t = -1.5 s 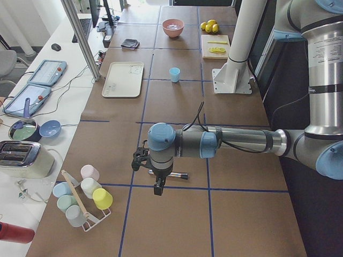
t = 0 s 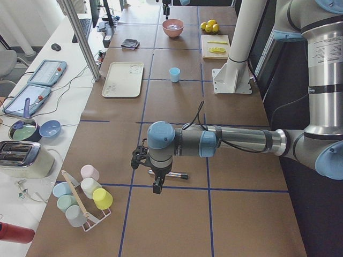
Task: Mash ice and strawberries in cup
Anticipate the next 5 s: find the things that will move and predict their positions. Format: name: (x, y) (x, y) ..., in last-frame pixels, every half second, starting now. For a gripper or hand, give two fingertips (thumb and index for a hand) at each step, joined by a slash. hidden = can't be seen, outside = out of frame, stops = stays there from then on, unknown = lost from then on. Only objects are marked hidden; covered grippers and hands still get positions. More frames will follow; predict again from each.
robot's right gripper: (167, 20)/(165, 16) (169, 26)/(166, 22) (171, 27)/(169, 23) (172, 28)/(170, 25) (172, 28)/(171, 26) (170, 25)/(169, 24) (160, 24)/(160, 23) (159, 40)/(159, 39) (169, 59)/(169, 57) (179, 67)/(179, 65) (177, 68)/(178, 65)

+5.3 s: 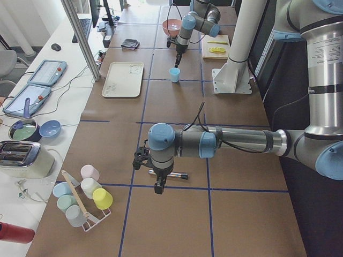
robot's right gripper: (176, 67)/(177, 65) (176, 68)/(177, 63) (168, 61)/(170, 54) (163, 37)/(163, 31) (169, 22)/(167, 17) (176, 21)/(174, 16) (175, 25)/(174, 21) (176, 28)/(176, 24) (177, 28)/(177, 25) stops

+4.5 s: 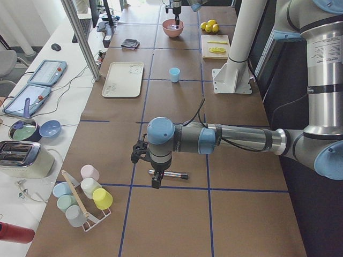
robot's right gripper: (178, 28)/(177, 26) (178, 28)/(177, 26) (176, 25)/(176, 24) (169, 25)/(168, 24) (170, 45)/(169, 43) (174, 64)/(174, 62) (178, 70)/(178, 68) (177, 70)/(178, 68) (175, 69)/(176, 61) (168, 45)/(168, 38) (171, 22)/(169, 16)

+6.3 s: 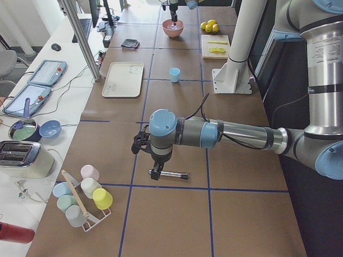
reacher grabber stick with green handle: hidden hidden hidden hidden hidden hidden hidden (29, 25) (42, 45) (54, 64) (53, 73)
hand on the left: outside outside outside (50, 2)/(49, 5) (42, 8)/(40, 14) (32, 12)/(30, 17) (23, 14)/(22, 19) (15, 18)/(15, 23) (11, 27)/(11, 32) (8, 35)/(8, 40) outside
hand on the right: outside outside outside (84, 4)/(86, 6) outside outside outside outside outside (31, 28)/(36, 31) (27, 40)/(32, 44)
robot's right gripper: (175, 25)/(173, 21) (174, 27)/(173, 24) (174, 28)/(173, 25) (173, 27)/(173, 26) (169, 25)/(169, 24) (163, 33)/(162, 31) (168, 51)/(168, 49) (174, 65)/(174, 63) (176, 69)/(177, 67) (176, 71)/(177, 64) (164, 60)/(166, 53)

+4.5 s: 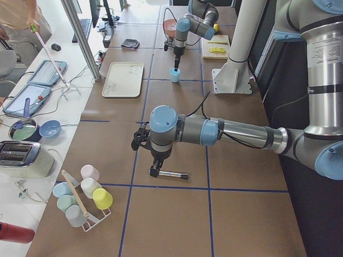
red strawberry: hidden hidden hidden hidden (173, 139) (173, 139) (173, 139) (173, 139) (173, 139) (172, 138) (167, 117)
reacher grabber stick with green handle: (54, 64) (53, 73) (54, 78) (56, 82) (56, 84) (55, 85) (53, 87) stops
hand on the left: (8, 35)/(8, 40) outside outside outside (22, 48)/(20, 54) (26, 49)/(24, 55) (31, 50)/(28, 56) (29, 49)/(27, 55) (23, 47)/(21, 52) (16, 45)/(15, 49) (12, 47)/(9, 51)
hand on the right: (31, 27)/(36, 31) (26, 39)/(32, 43) (32, 41)/(37, 45) (39, 33)/(43, 36) (42, 27)/(46, 30) (40, 24)/(43, 26) (38, 20)/(41, 22) (38, 20)/(41, 22) (39, 21)/(42, 24) (40, 23)/(43, 25) (29, 23)/(33, 25)
robot's left gripper: (156, 173)/(164, 155) (156, 174)/(164, 156) (155, 173)/(163, 155) (144, 163)/(153, 147) (141, 150)/(151, 134) (150, 140)/(156, 126) (159, 141)/(163, 128) (166, 144)/(169, 132) (169, 143)/(172, 131) (170, 141)/(172, 136) (168, 130)/(170, 126)
robot's right gripper: (176, 71)/(177, 64) (165, 61)/(167, 54) (151, 33)/(151, 27) (158, 11)/(156, 5) (175, 2)/outside (178, 1)/outside stops

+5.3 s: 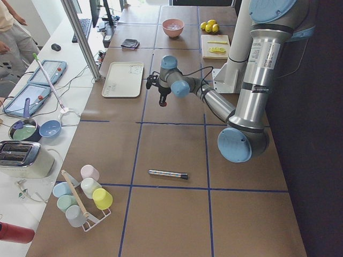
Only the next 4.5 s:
red strawberry: (163, 104) (167, 87) (170, 71) (171, 63) hidden hidden hidden hidden hidden hidden
hand on the left: (9, 49)/(6, 52) (17, 37)/(14, 41) (25, 26)/(21, 30) (30, 23)/(26, 28) (33, 30)/(29, 33) (35, 36)/(31, 39) (37, 40)/(33, 44) (39, 45)/(34, 49) (40, 47)/(35, 51) outside
hand on the right: (22, 24)/(27, 25) (24, 19)/(28, 21) (27, 15)/(30, 17) (29, 14)/(33, 16) (33, 16)/(37, 18) (36, 19)/(41, 20) outside outside outside (55, 27)/(61, 28)
robot's left gripper: (162, 106)/(164, 102) (164, 75)/(164, 71) (168, 65)/(168, 62) (172, 65)/(172, 62) (175, 68)/(175, 60) (164, 79)/(167, 71) (138, 112)/(147, 101) (134, 155)/(143, 139) (149, 176)/(155, 158) (157, 183)/(161, 167)

